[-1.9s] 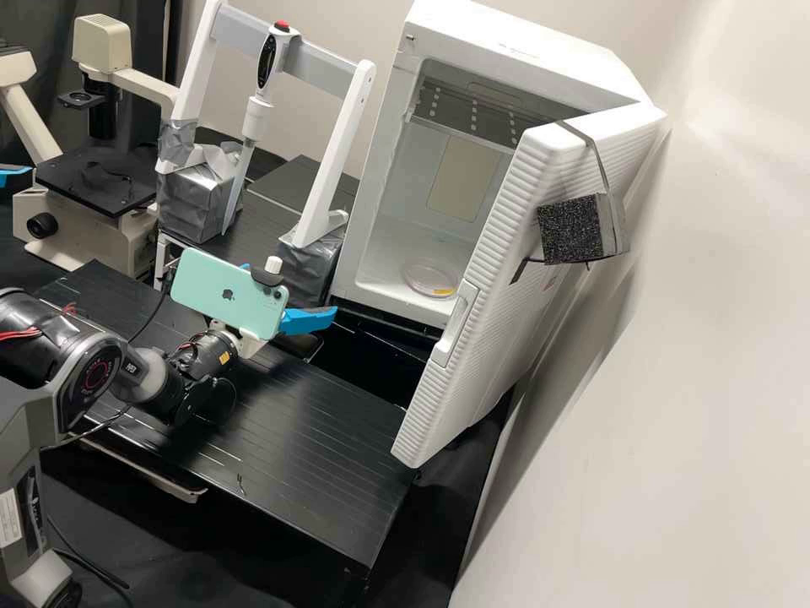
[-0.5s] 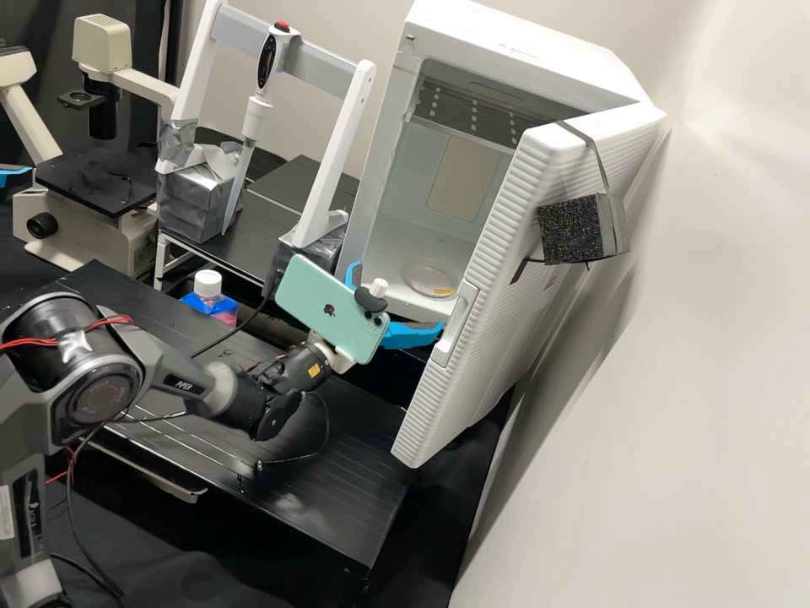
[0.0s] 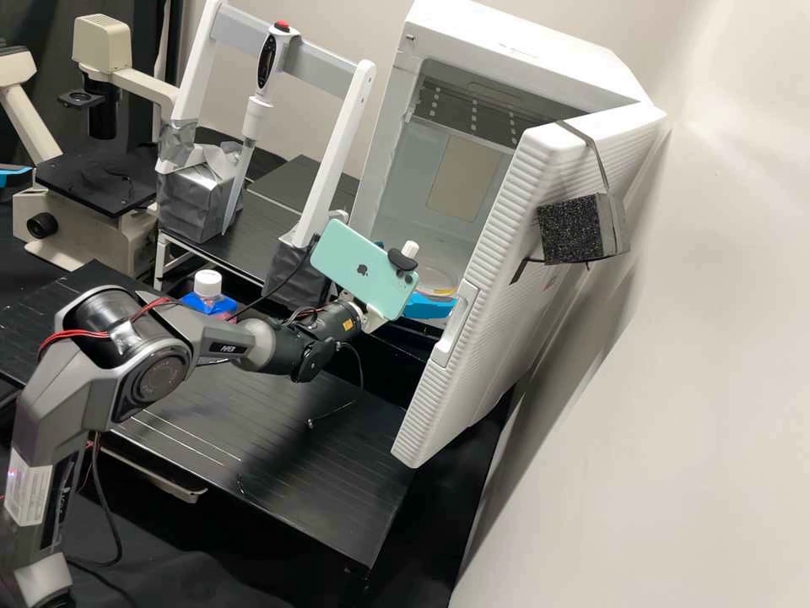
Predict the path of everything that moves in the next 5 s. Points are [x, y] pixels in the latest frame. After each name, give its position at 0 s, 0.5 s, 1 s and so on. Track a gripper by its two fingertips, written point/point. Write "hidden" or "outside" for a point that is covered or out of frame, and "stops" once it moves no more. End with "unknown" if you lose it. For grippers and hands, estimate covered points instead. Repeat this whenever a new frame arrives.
clear petri dish: [430, 277] [430, 277] [430, 277] [430, 277] [430, 277] [426, 275] [424, 274] [426, 277] [424, 283] [398, 293] [316, 283]
robot's right gripper: [459, 304]/[384, 246] [471, 299]/[398, 242] [462, 297]/[387, 248] [445, 286]/[402, 258] [442, 290]/[399, 262] [441, 288]/[399, 259] [441, 288]/[398, 260] [449, 287]/[405, 256] [452, 288]/[408, 255] [443, 316]/[396, 278] [360, 309]/[305, 281]

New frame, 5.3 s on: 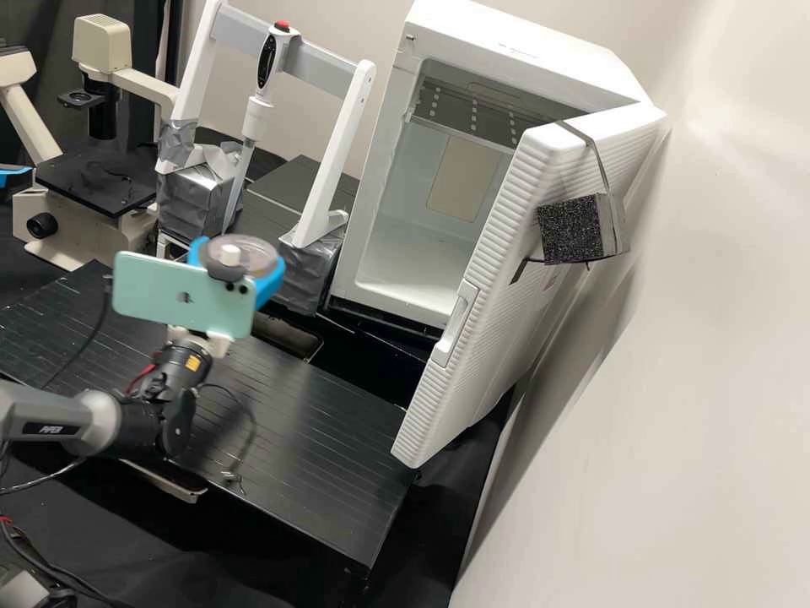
clear petri dish: [240, 256] [137, 215] [116, 182] [87, 161] [76, 156] hidden [80, 151] [85, 158] [91, 166] hidden hidden
robot's right gripper: [286, 268]/[222, 248] [182, 217]/[109, 209] [160, 180]/[87, 177] [132, 155]/[60, 153] [119, 156]/[53, 156] [115, 164]/[52, 157] [122, 152]/[58, 143] [120, 158]/[58, 149] [124, 170]/[65, 164] [132, 165]/[74, 158] [139, 165]/[82, 157]

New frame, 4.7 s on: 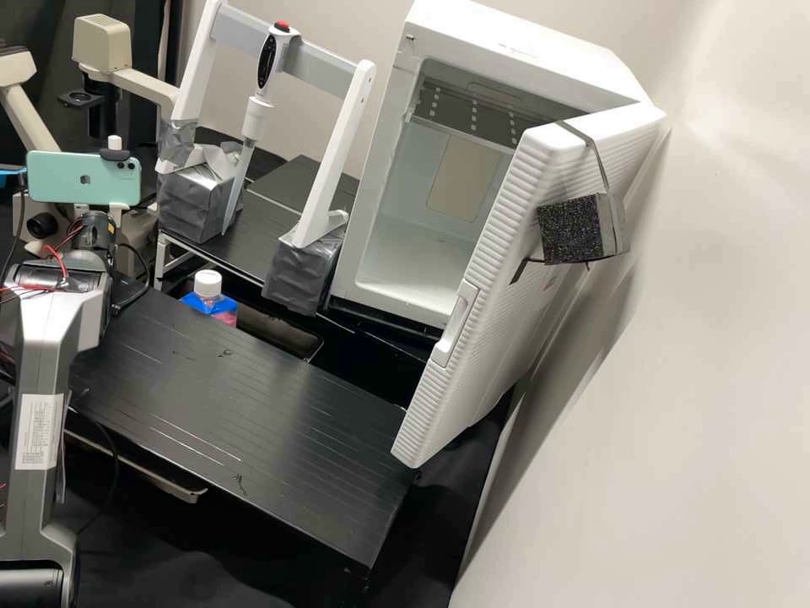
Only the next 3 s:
robot's right gripper: [135, 165]/[78, 157] [140, 166]/[83, 158] [159, 174]/[61, 161] [161, 179]/[61, 167] [167, 180]/[58, 177] [148, 184]/[24, 188] [204, 217]/[78, 197]

